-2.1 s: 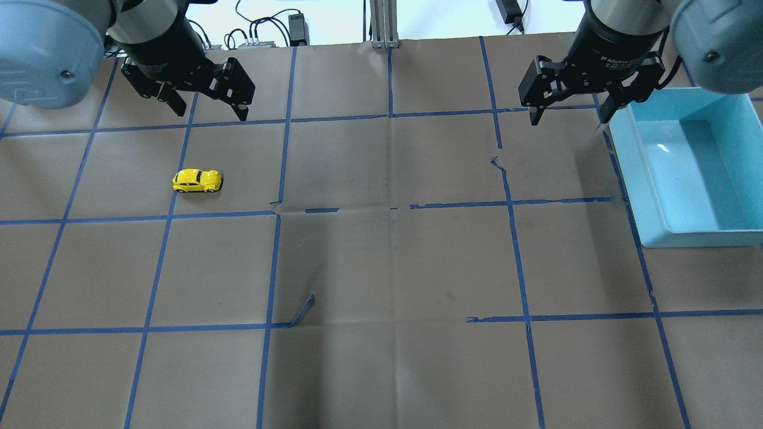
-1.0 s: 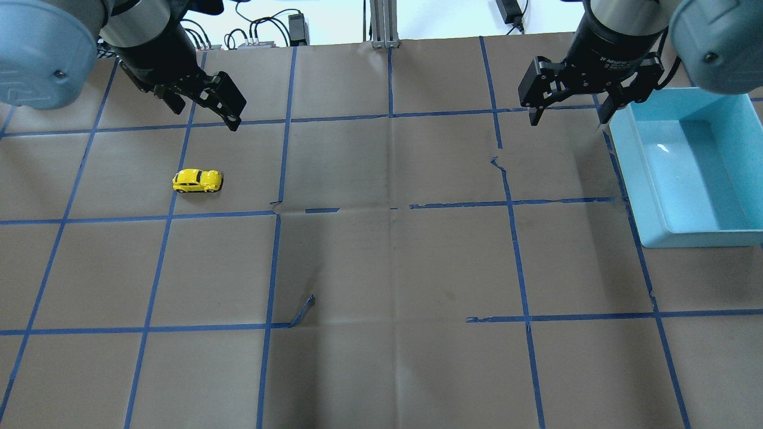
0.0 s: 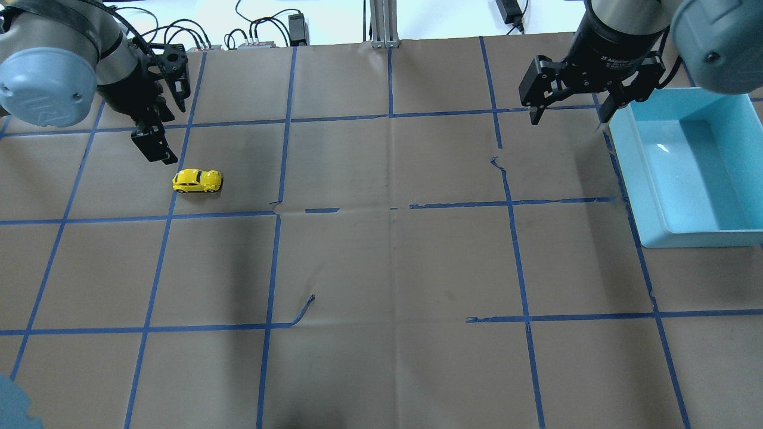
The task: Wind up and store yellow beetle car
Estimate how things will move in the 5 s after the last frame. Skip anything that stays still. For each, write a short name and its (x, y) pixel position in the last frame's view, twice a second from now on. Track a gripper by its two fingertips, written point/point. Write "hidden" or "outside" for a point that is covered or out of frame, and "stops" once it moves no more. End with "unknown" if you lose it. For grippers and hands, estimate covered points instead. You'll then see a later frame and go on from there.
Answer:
yellow toy beetle car: (198, 181) (198, 181) (198, 181) (199, 180) (208, 174) (217, 167) (253, 166) (272, 172) (274, 174) (271, 173) (262, 174)
robot's left gripper: (170, 122)/(173, 161) (182, 133)/(173, 170) (186, 151)/(178, 185) (193, 161)/(184, 193) (193, 167)/(187, 188) (195, 158)/(191, 174) (249, 156)/(247, 172) (269, 164)/(267, 180) (267, 163)/(266, 178) (265, 164)/(263, 179) (258, 165)/(255, 180)

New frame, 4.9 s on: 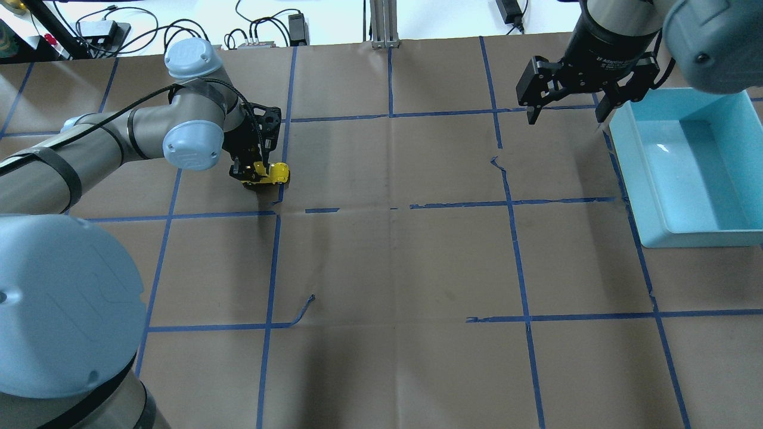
yellow toy beetle car: (265, 174) (256, 175) (253, 175) (246, 175) (242, 175) (239, 175) (236, 175) (236, 175) (235, 175) (233, 175) (228, 175)
robot's left gripper: (260, 165)/(257, 180) (251, 166)/(248, 181) (247, 166)/(245, 182) (241, 167)/(238, 182) (236, 167)/(234, 182) (233, 166)/(231, 181) (231, 166)/(228, 182) (230, 166)/(228, 181) (229, 165)/(227, 180) (228, 165)/(226, 181) (222, 165)/(219, 181)

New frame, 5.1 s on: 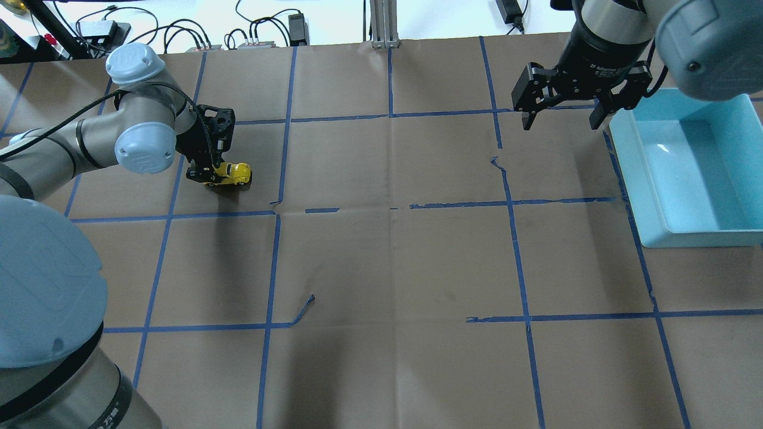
yellow toy beetle car: (227, 175) (218, 175) (215, 175) (210, 176) (205, 176) (204, 176) (201, 177) (196, 178) (194, 178) (211, 175) (355, 173)
robot's left gripper: (221, 165)/(218, 181) (213, 166)/(210, 181) (210, 166)/(207, 182) (208, 167)/(205, 182) (200, 168)/(197, 183) (199, 168)/(196, 183) (198, 167)/(194, 183) (191, 168)/(187, 183) (189, 169)/(185, 184) (185, 153)/(180, 177) (195, 120)/(202, 158)

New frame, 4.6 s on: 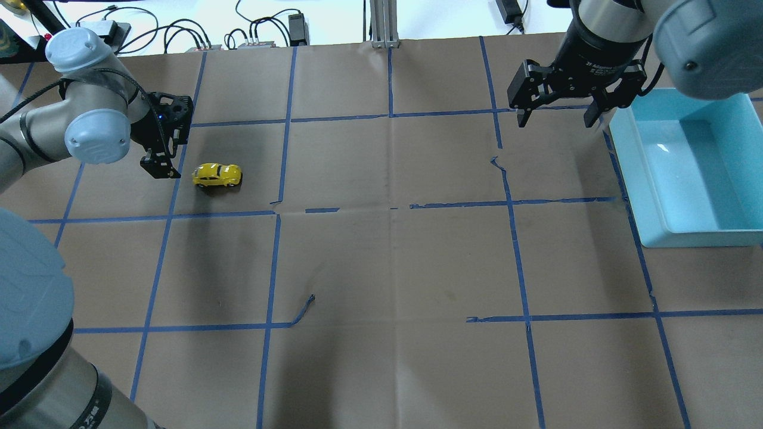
yellow toy beetle car: (217, 175) (377, 173) (469, 169) (550, 164) (584, 162) stops
robot's left gripper: (185, 147)/(180, 175) (196, 117)/(208, 154) (175, 114)/(221, 134) (178, 122)/(235, 124) (183, 126)/(240, 127) (184, 127)/(241, 129) (187, 127)/(244, 129) (191, 126)/(247, 127) stops
robot's right gripper: (524, 122)/(584, 122) (523, 123)/(584, 123) (523, 123)/(584, 123) (523, 122)/(584, 122) (527, 115)/(586, 108) (552, 114)/(593, 91) (600, 142)/(612, 106) (603, 156)/(598, 118) (590, 167)/(578, 132) (586, 170)/(573, 135) (585, 172)/(573, 139)

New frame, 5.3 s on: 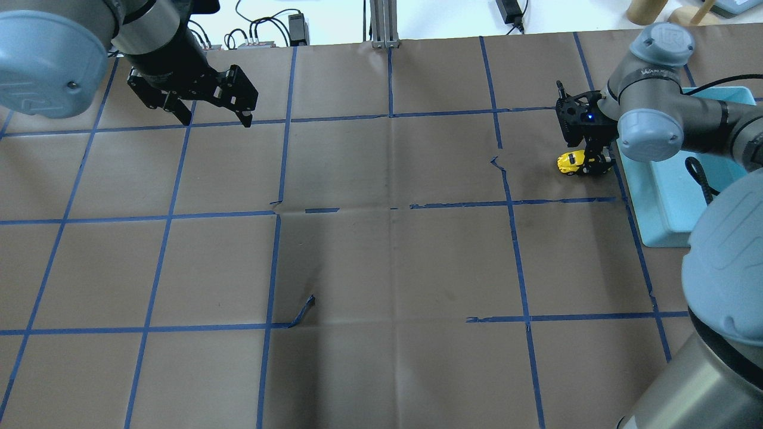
yellow toy beetle car: (584, 162) (585, 156) (589, 112) (621, 106) (663, 117) (706, 127) (718, 131) (722, 136) (709, 152) (697, 168) (686, 182)
robot's right gripper: (583, 173)/(574, 143) (580, 164)/(577, 148) (583, 120)/(582, 102) (592, 85)/(593, 66) (661, 99)/(657, 80) (707, 131)/(700, 112) (694, 126)/(701, 111) (711, 123)/(730, 114) (697, 133)/(721, 132) (678, 155)/(701, 155) (680, 167)/(703, 167)

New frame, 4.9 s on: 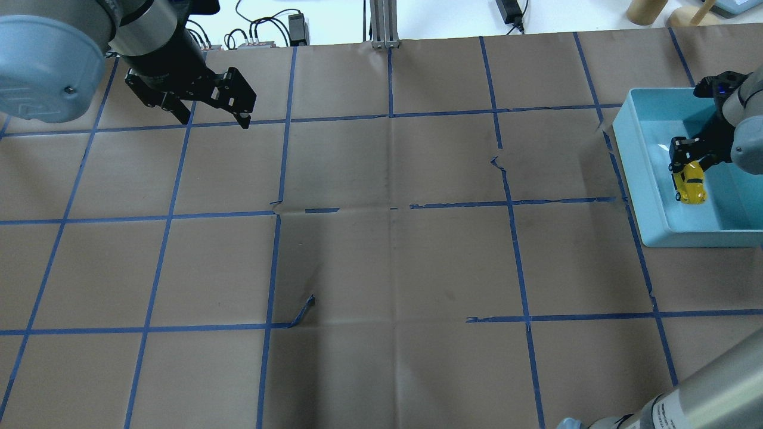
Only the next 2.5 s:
robot's right gripper: (679, 166)/(701, 166) (681, 165)/(713, 164) (688, 139)/(739, 137) (653, 82)/(711, 79) (573, 89)/(637, 90) (537, 105)/(600, 109)

